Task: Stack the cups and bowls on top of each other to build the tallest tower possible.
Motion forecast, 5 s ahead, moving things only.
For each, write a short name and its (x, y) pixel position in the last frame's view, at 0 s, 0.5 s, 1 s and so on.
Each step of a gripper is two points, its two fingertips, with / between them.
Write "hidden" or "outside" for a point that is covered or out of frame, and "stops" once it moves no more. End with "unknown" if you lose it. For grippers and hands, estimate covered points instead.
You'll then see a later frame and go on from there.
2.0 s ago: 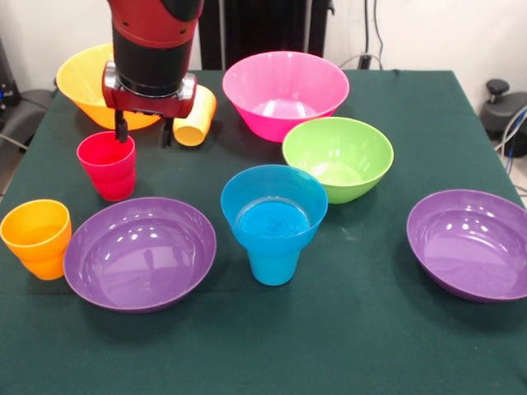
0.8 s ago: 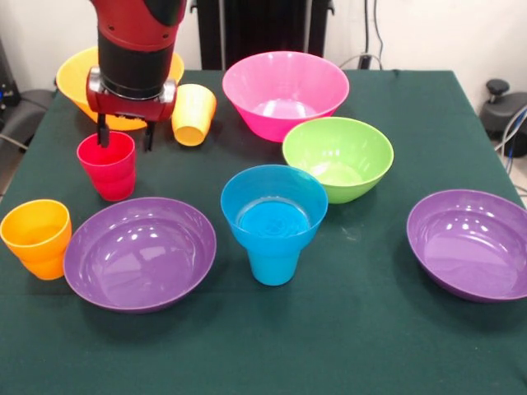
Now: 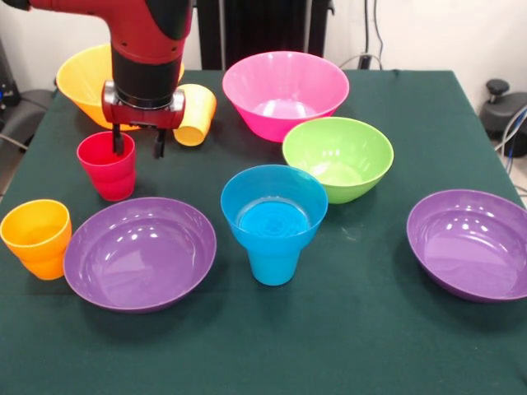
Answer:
red cup: (109, 165) (115, 160) (111, 154) (113, 154) (113, 153) (109, 150) (123, 140) (133, 120) (132, 112) (141, 117) (162, 110)
gripper: (159, 156)/(130, 153) (160, 149)/(132, 146) (155, 142)/(128, 140) (154, 144)/(127, 141) (150, 143)/(131, 141) (140, 142)/(140, 142) (152, 135)/(152, 135) (164, 111)/(164, 111) (161, 102)/(161, 102) (166, 109)/(166, 109) (190, 109)/(190, 109)

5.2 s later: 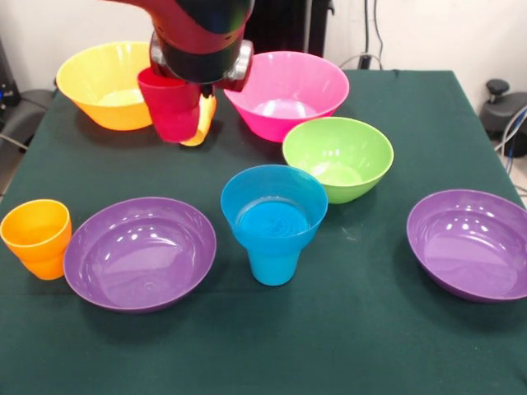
red cup: (171, 104) (178, 75) (174, 88) (192, 114) (222, 129) (242, 141) (248, 142) (252, 143) (253, 146) (256, 162) (258, 179)
gripper: (200, 96)/(200, 96) (208, 61)/(208, 61) (202, 76)/(202, 76) (217, 105)/(217, 105) (245, 121)/(245, 121) (270, 131)/(270, 131) (276, 134)/(276, 134) (281, 134)/(281, 134) (284, 141)/(284, 141) (285, 156)/(285, 156) (288, 173)/(288, 173)

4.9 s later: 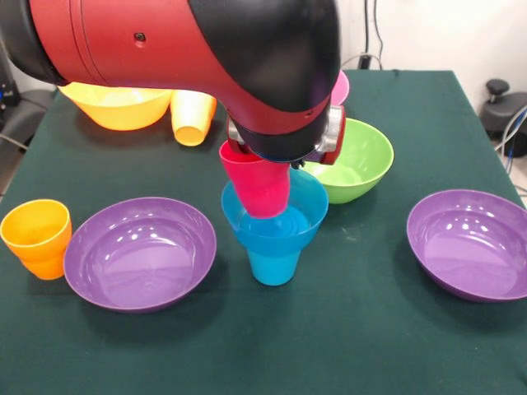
red cup: (258, 177) (260, 185) (259, 189) (259, 190) (263, 188) (270, 183) (269, 182) (266, 180) (270, 185) (271, 188) (267, 187)
gripper: (286, 169)/(286, 169) (291, 179)/(291, 179) (289, 185)/(289, 185) (287, 189)/(287, 189) (289, 188)/(289, 188) (303, 179)/(303, 179) (301, 181)/(301, 181) (297, 181)/(297, 181) (298, 183)/(298, 183) (301, 188)/(301, 188) (299, 188)/(299, 188)

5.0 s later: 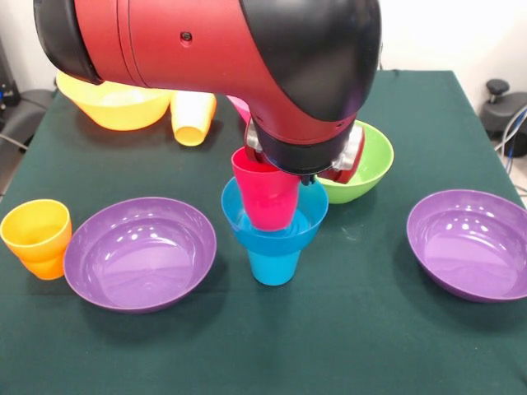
red cup: (267, 187) (259, 184) (264, 188) (271, 193) (274, 195) (271, 187) (268, 177) (269, 171) (277, 182) (278, 186) (275, 181)
gripper: (297, 188)/(297, 188) (288, 186)/(288, 186) (290, 185)/(290, 185) (299, 196)/(299, 196) (303, 197)/(303, 197) (299, 191)/(299, 191) (296, 179)/(296, 179) (296, 170)/(296, 170) (305, 183)/(305, 183) (306, 192)/(306, 192) (301, 185)/(301, 185)

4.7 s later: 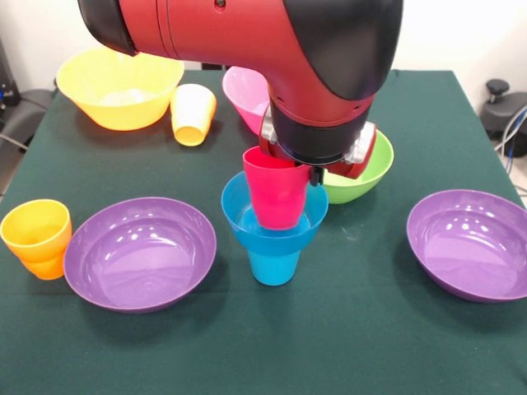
gripper: (305, 190)/(305, 190) (299, 182)/(299, 182) (300, 180)/(300, 180) (302, 184)/(302, 184) (305, 186)/(305, 186) (308, 184)/(308, 184) (303, 182)/(303, 182) (298, 186)/(298, 186) (303, 183)/(303, 183) (307, 182)/(307, 182) (309, 182)/(309, 182)

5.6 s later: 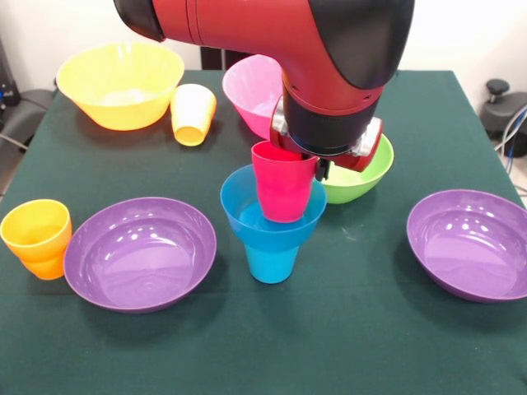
red cup: (283, 180) (283, 178) (282, 179) (282, 180) (282, 180) (281, 182) (276, 187) (270, 192) stops
gripper: (309, 182)/(309, 182) (308, 183)/(308, 183) (307, 185)/(307, 185) (307, 185)/(307, 185) (307, 185)/(307, 185) (306, 187)/(306, 187) (302, 191)/(302, 191) (294, 197)/(294, 197) (294, 197)/(294, 197) (294, 191)/(294, 191) (294, 191)/(294, 191)

